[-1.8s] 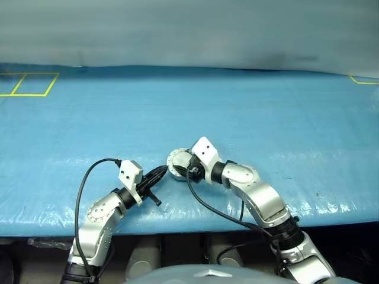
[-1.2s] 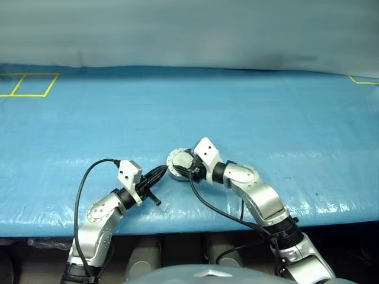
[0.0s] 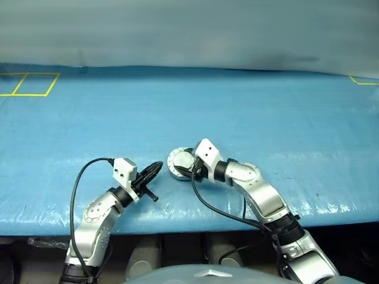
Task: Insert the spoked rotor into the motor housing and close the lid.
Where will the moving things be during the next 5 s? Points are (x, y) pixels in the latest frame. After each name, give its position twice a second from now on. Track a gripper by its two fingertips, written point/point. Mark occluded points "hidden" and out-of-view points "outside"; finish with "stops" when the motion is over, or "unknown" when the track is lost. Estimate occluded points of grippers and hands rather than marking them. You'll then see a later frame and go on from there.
left gripper: (163, 162)/(162, 164) (172, 150)/(171, 153) (174, 150)/(173, 153) (177, 149)/(176, 152) (178, 151)/(176, 154) (180, 153)/(178, 156) (177, 153)/(175, 156) (175, 153)/(173, 156) (182, 147)/(180, 150) (181, 151)/(180, 153) (182, 152)/(180, 155)
right gripper: (174, 166)/(185, 150) (174, 166)/(185, 150) (175, 166)/(186, 150) (175, 166)/(186, 150) (174, 166)/(186, 150) (175, 166)/(187, 150) (176, 166)/(188, 151) (176, 166)/(188, 151) (176, 166)/(188, 151) (176, 166)/(188, 151) (178, 173)/(194, 156)

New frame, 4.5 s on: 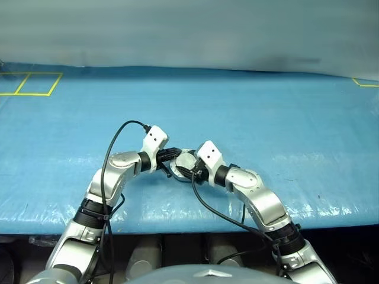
round silver motor lid: (185, 163) (187, 164) (187, 164) (188, 164) (187, 164) (185, 164) (186, 162) (191, 153) (185, 138) (170, 141) (160, 147)
round silver motor housing: (185, 167) (187, 167) (187, 168) (188, 168) (187, 168) (185, 168) (186, 166) (191, 157) (186, 141) (171, 144) (161, 151)
left gripper: (181, 151)/(179, 154) (182, 152)/(180, 155) (182, 153)/(180, 156) (183, 153)/(180, 156) (182, 153)/(179, 156) (181, 153)/(178, 156) (175, 150)/(173, 153) (156, 136)/(155, 140) (152, 142)/(150, 152) (159, 143)/(159, 156) (159, 140)/(162, 156)
right gripper: (176, 166)/(188, 151) (180, 174)/(196, 157) (196, 179)/(210, 170) (193, 167)/(197, 172) (193, 167)/(196, 173) (194, 167)/(196, 174) (195, 165)/(197, 173) (200, 157)/(201, 165) (194, 142)/(195, 150) (180, 144)/(181, 151) (170, 149)/(172, 157)

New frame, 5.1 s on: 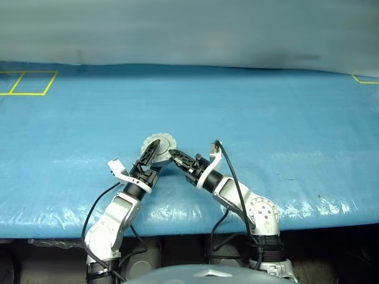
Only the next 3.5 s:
round silver motor lid: (159, 147) (158, 147) (145, 130) (133, 111) (133, 114) (130, 119) (132, 119) (134, 118)
round silver motor housing: (160, 151) (159, 151) (145, 134) (133, 115) (134, 117) (131, 122) (133, 122) (134, 121)
left gripper: (159, 140)/(162, 156) (158, 141)/(158, 154) (145, 124)/(145, 135) (133, 106)/(134, 116) (132, 109)/(134, 121) (129, 129)/(127, 146) (137, 155)/(123, 165) (143, 159)/(118, 153)
right gripper: (169, 150)/(171, 157) (168, 150)/(171, 157) (181, 162)/(194, 160) (192, 172)/(214, 161) (191, 171)/(212, 160) (189, 169)/(211, 159) (191, 164)/(212, 154) (191, 164)/(212, 153)

